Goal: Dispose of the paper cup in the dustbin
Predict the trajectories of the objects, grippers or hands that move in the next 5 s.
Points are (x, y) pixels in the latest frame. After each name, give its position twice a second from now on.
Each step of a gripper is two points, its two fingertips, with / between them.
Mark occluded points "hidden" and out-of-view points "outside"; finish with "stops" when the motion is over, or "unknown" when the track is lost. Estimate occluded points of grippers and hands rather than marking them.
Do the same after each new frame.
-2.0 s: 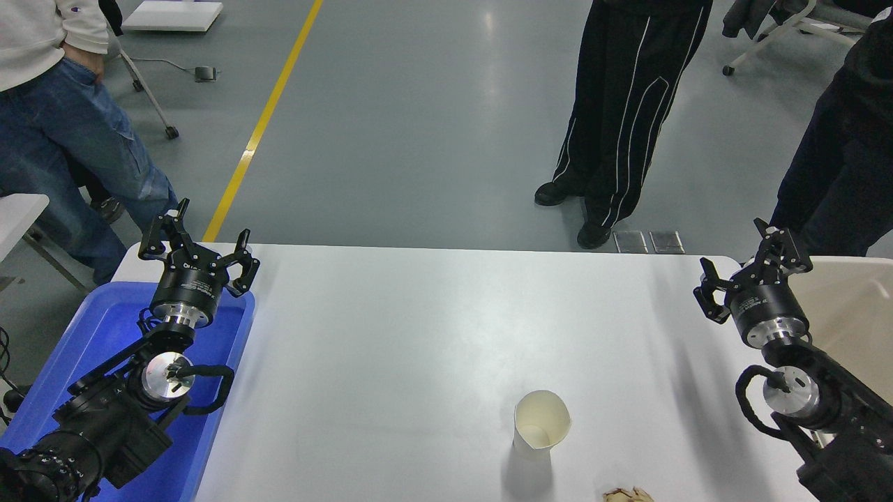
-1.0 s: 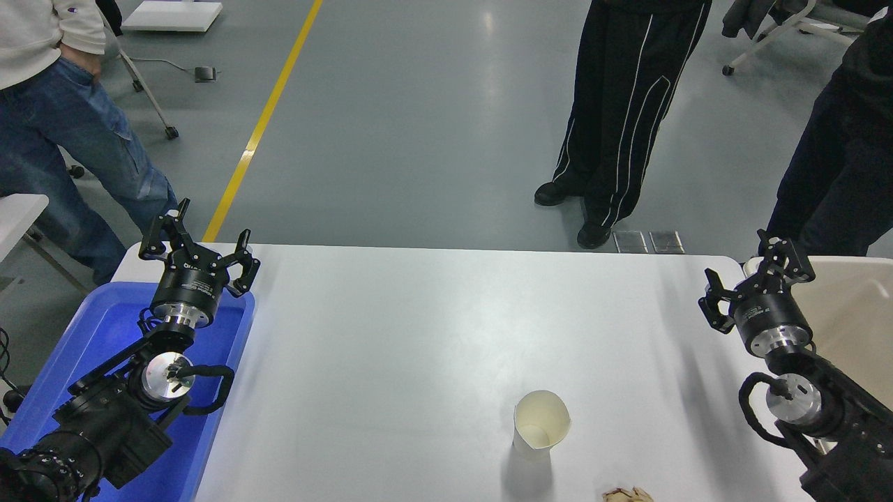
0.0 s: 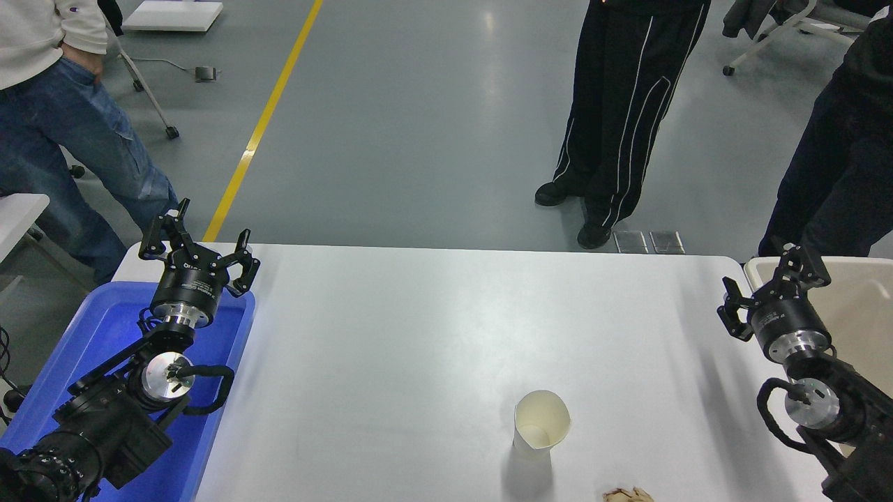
white paper cup: (540, 424) (540, 424) (540, 424) (540, 424) (540, 424) (540, 424) (540, 424) (545, 425) (555, 423) (566, 402) (596, 343)
robot's right gripper: (779, 234)/(733, 272) (763, 227)/(752, 274) (712, 233)/(741, 262) (647, 334)/(685, 323) (597, 369)/(633, 354) (546, 396)/(581, 377) (539, 416)/(573, 393) (547, 422)/(574, 405) (562, 410)/(562, 410) (569, 395)/(569, 395) (600, 336)/(600, 336)

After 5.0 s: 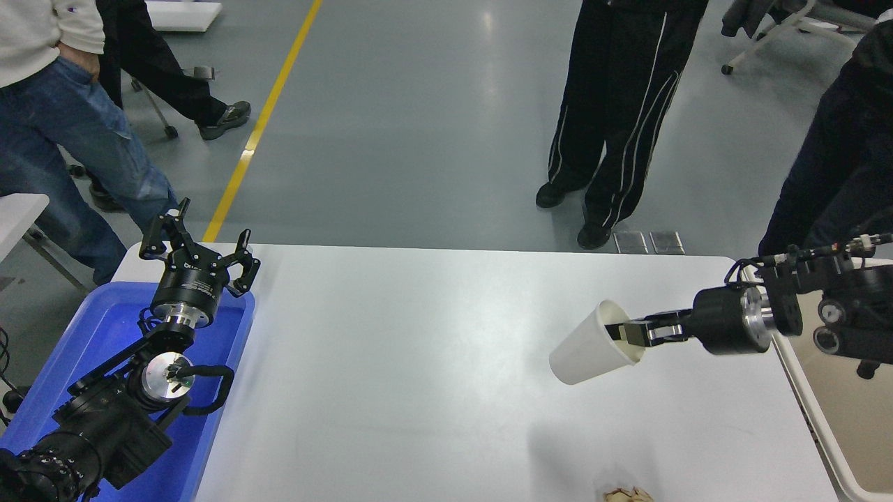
white paper cup: (596, 344) (622, 285) (671, 250) (790, 237) hidden hidden (868, 341) (859, 360) (865, 360) hidden hidden
robot's right gripper: (599, 338)/(599, 338) (630, 274)/(630, 274) (677, 247)/(677, 247) (825, 234)/(825, 234) outside outside outside (879, 371)/(879, 371) (875, 341)/outside outside outside/(891, 223)

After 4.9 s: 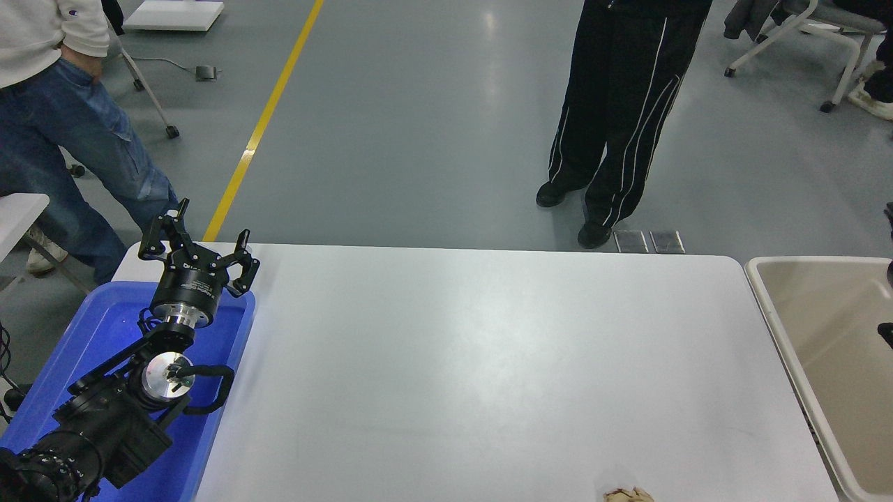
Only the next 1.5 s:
robot's right gripper: outside (855, 83)/(819, 142) (782, 116)/(740, 165) (748, 190)/(705, 230)

